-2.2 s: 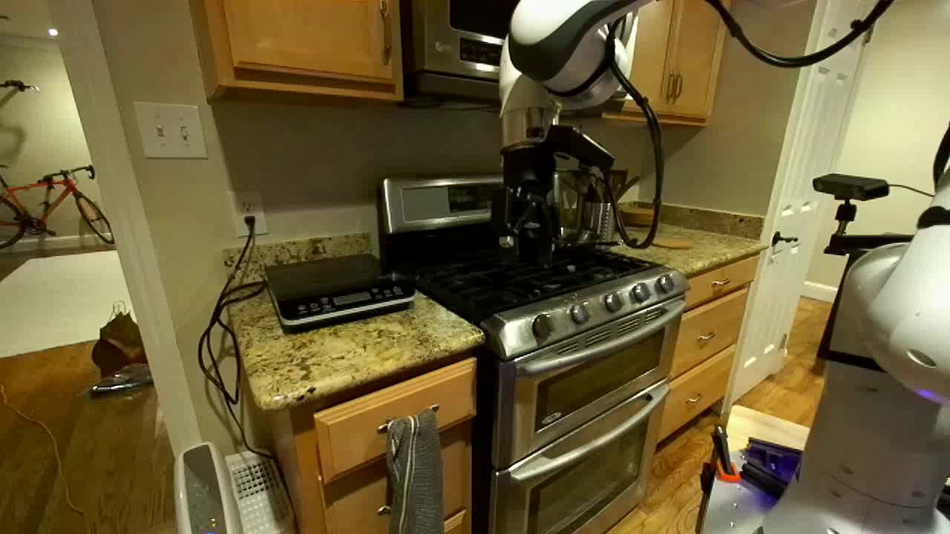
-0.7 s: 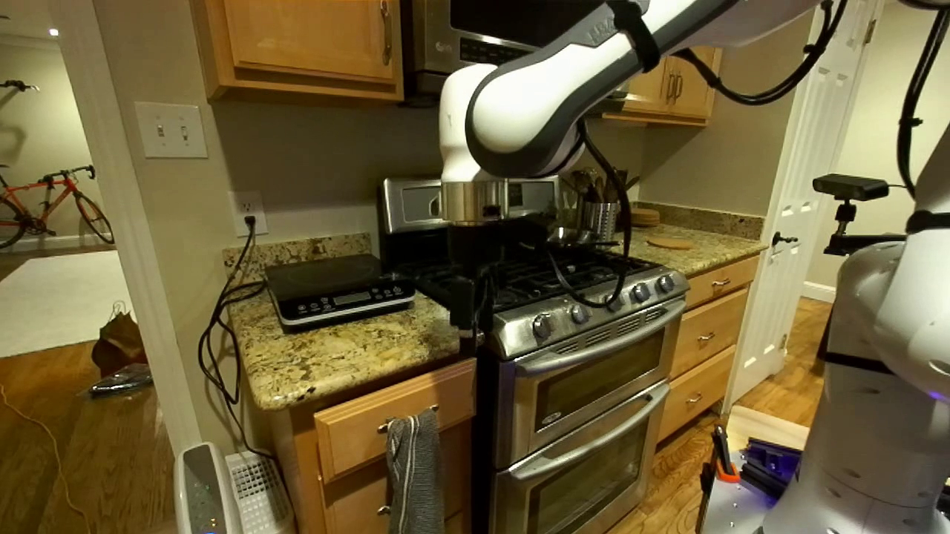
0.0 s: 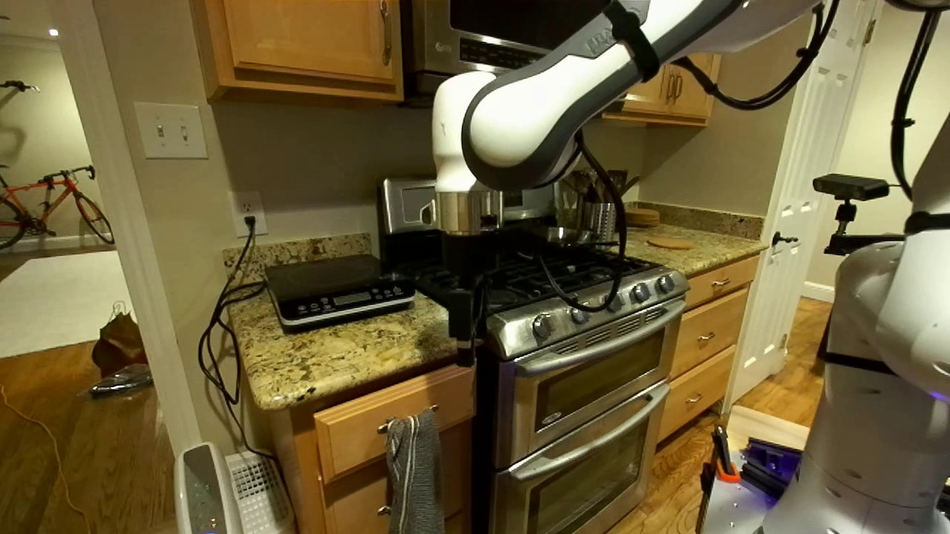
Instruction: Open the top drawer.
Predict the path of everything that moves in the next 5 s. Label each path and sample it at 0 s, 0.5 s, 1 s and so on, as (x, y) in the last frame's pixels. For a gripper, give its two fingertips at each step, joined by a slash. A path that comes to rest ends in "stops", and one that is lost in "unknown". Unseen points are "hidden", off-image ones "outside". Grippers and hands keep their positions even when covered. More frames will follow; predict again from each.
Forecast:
gripper: (479, 335)/(467, 360) (444, 366)/(438, 399) (429, 392)/(436, 431) (427, 391)/(436, 431) (430, 382)/(440, 424) (423, 403)/(434, 445) (416, 409)/(428, 451) (417, 416)/(431, 457) (410, 414)/(427, 456) stops

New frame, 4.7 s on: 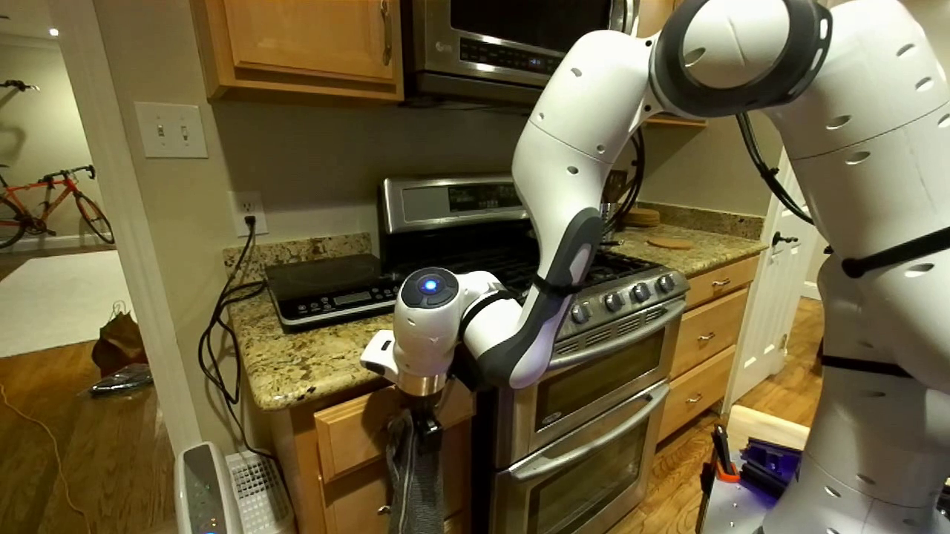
wooden drawer with metal handle: (396, 415) (396, 415) (396, 415) (396, 415) (396, 415) (398, 418) (404, 426) (417, 438) (430, 451) (440, 460) (440, 459)
gray striped dish towel: (416, 478) (416, 478) (416, 478) (416, 478) (416, 478) (417, 481) (423, 490) (447, 504) (471, 518) (488, 527) (490, 525)
gripper: (406, 406)/(423, 447) (406, 417)/(420, 449) (406, 419)/(411, 431) (406, 420)/(410, 430) (407, 420)/(410, 430) (406, 420)/(410, 430) (415, 431)/(419, 441) (446, 470)/(452, 481) (476, 506)/(484, 517) (477, 516)/outside (459, 517)/outside

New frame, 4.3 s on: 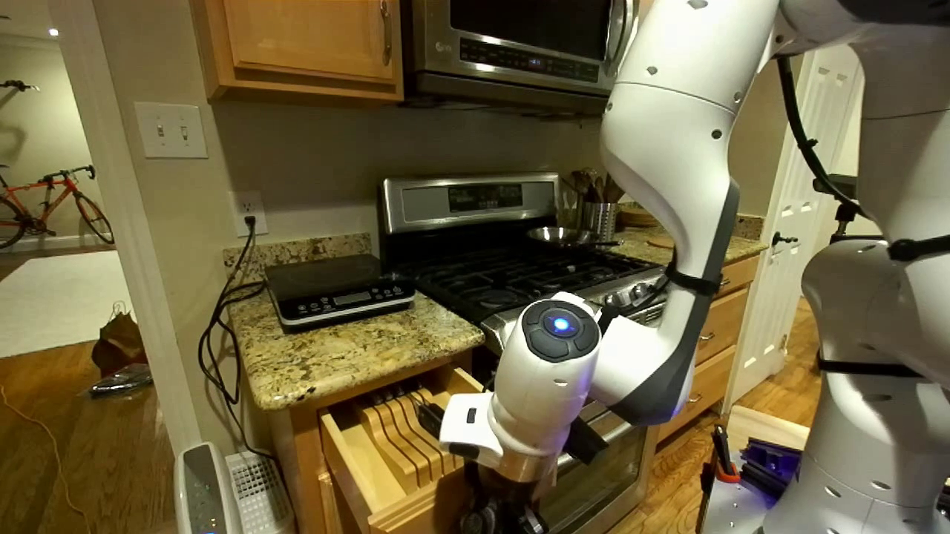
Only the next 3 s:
gripper: (479, 512)/outside (465, 520)/outside (445, 494)/outside (432, 455)/(475, 507) (442, 457)/(485, 504) (453, 470)/(496, 515) (456, 487)/(503, 530)

